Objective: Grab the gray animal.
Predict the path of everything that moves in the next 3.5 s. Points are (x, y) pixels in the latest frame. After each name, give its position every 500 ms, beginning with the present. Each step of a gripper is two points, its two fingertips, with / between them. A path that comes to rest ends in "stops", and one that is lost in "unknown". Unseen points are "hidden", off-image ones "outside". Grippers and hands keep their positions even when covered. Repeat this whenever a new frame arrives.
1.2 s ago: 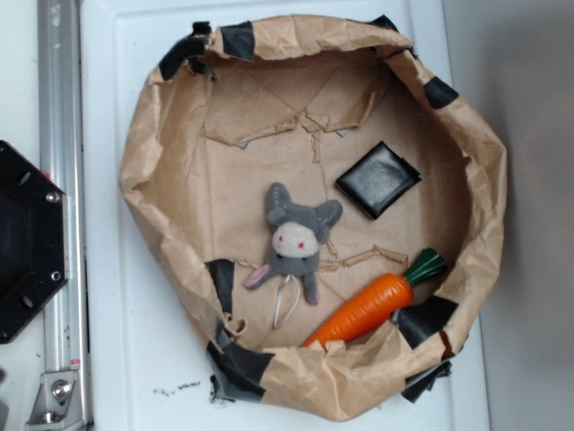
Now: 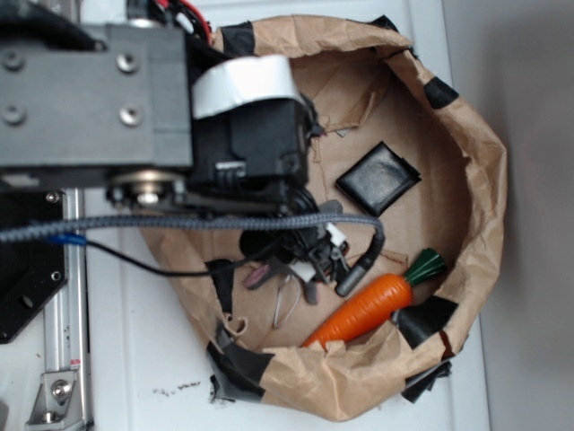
gray plush animal: (296, 239) (296, 239) (292, 238) (286, 241) (287, 243) (292, 242) (286, 239) (272, 232)
robot gripper: (260, 229)/(291, 166) (260, 229)/(291, 166) (299, 241)/(317, 172) (309, 245)/(322, 173) (330, 224)/(348, 157) (341, 211)/(359, 148) (312, 225)/(325, 160) (291, 244)/(303, 175)

